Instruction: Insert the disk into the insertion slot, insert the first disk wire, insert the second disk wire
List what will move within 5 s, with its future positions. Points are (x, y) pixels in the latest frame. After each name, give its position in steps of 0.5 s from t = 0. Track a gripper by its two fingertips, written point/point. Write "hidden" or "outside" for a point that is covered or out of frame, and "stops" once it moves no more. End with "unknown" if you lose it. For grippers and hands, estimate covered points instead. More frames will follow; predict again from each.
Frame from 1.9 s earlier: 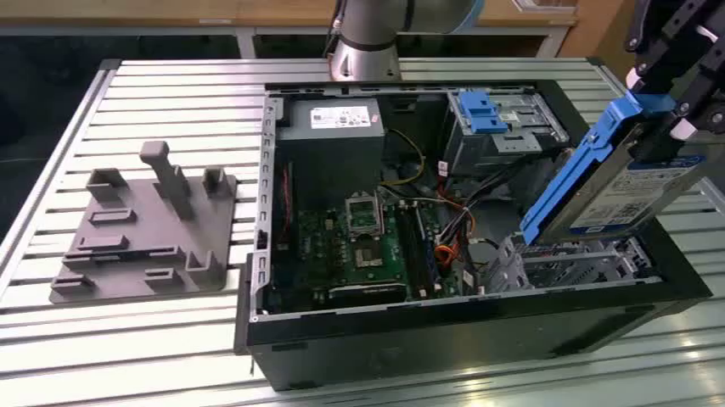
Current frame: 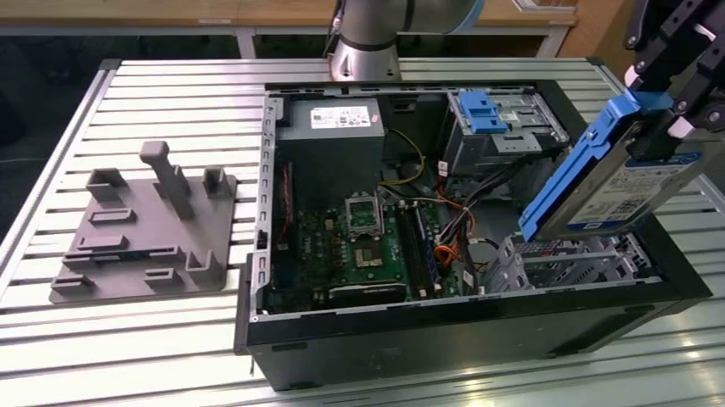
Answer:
hard disk in blue caddy: (620, 172) (624, 170) (627, 168) (631, 166) (636, 165) (641, 165) (642, 165) (637, 163) (631, 165) (628, 169) (625, 172)
black two-finger gripper: (630, 138)/(646, 156) (634, 137)/(650, 155) (638, 136)/(653, 154) (642, 135)/(657, 153) (646, 135)/(662, 153) (652, 135)/(669, 153) (653, 135)/(670, 153) (648, 133)/(664, 151) (641, 136)/(657, 154) (636, 140)/(652, 159) (632, 145)/(648, 163)

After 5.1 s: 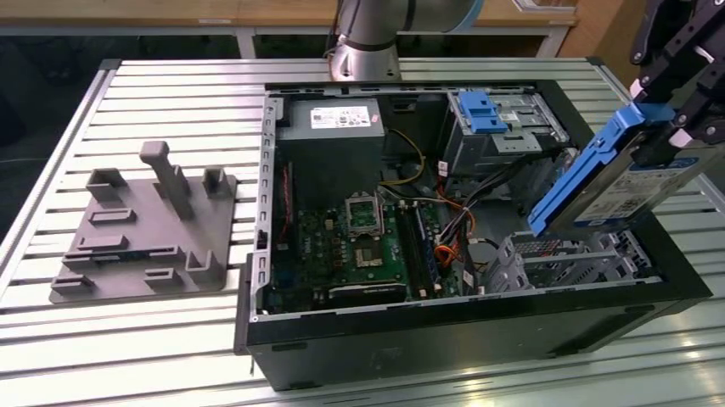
hard disk in blue caddy: (624, 173) (621, 177) (618, 180) (615, 183) (613, 186) (610, 189) (607, 191) (604, 193) (602, 195) stops
black two-finger gripper: (631, 146)/(647, 164) (627, 150)/(643, 168) (624, 154)/(638, 172) (620, 158)/(635, 176) (617, 161)/(631, 179) (613, 165)/(627, 183) (610, 168)/(623, 186) (607, 170)/(620, 188) (604, 172)/(618, 190) stops

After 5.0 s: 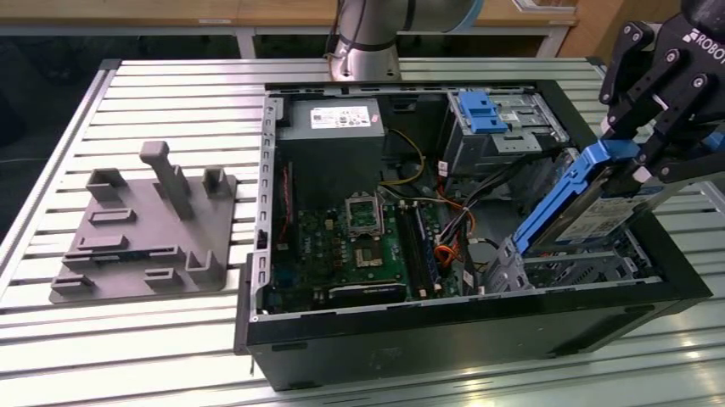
hard disk in blue caddy: (599, 199) (598, 201) (598, 201) (598, 201) (599, 200) (599, 200) (598, 202) (595, 205) (590, 210) (585, 216) (580, 223)
black two-finger gripper: (600, 176)/(614, 194) (598, 179)/(612, 197) (597, 180)/(611, 198) (597, 180)/(611, 198) (598, 177)/(612, 196) (598, 177)/(612, 196) (596, 180)/(610, 198) (594, 183)/(606, 202) (589, 190)/(601, 209) (584, 197)/(596, 215) (578, 204)/(591, 222)

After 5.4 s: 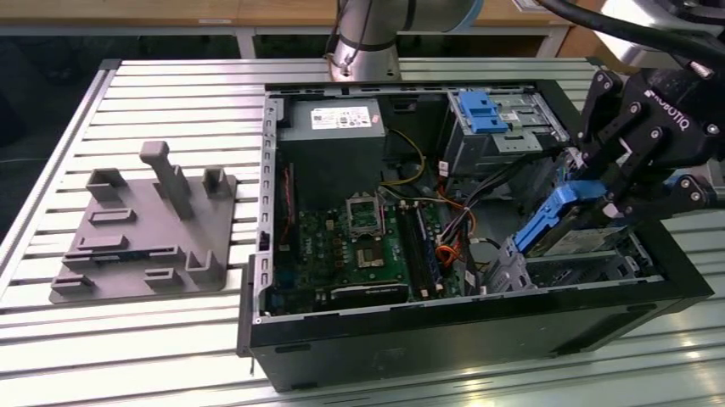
hard disk in blue caddy: (575, 228) (555, 255) (547, 266) stops
black two-finger gripper: (574, 209)/(587, 227) (566, 188)/(591, 230) (563, 180)/(592, 231) (563, 180)/(592, 231) (565, 180)/(594, 231) (567, 180)/(597, 231) (570, 180)/(599, 232) (574, 182)/(603, 234) (575, 181)/(602, 228) (576, 180)/(601, 219) (582, 176)/(603, 209)

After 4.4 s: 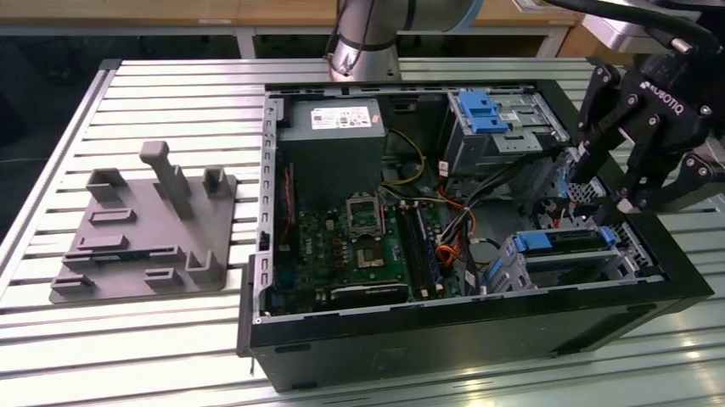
black two-finger gripper: (574, 181)/(600, 222) (581, 177)/(603, 211) (583, 173)/(602, 204) (583, 168)/(598, 200) (583, 172)/(597, 202) (584, 178)/(598, 204) (586, 184)/(600, 208) (584, 189)/(598, 211) (582, 193)/(595, 214) stops

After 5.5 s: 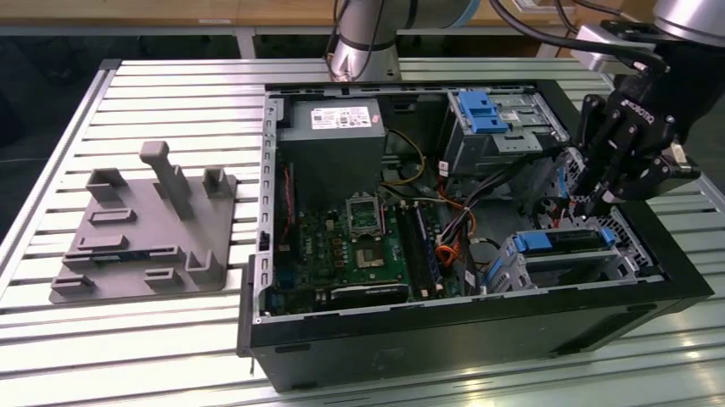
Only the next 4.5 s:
black two-finger gripper: (577, 194)/(590, 215) (576, 196)/(589, 215) (575, 205)/(581, 214) (574, 207)/(580, 214) (574, 207)/(580, 214) (575, 207)/(581, 214) (575, 208)/(581, 215) (576, 209)/(582, 216) stops

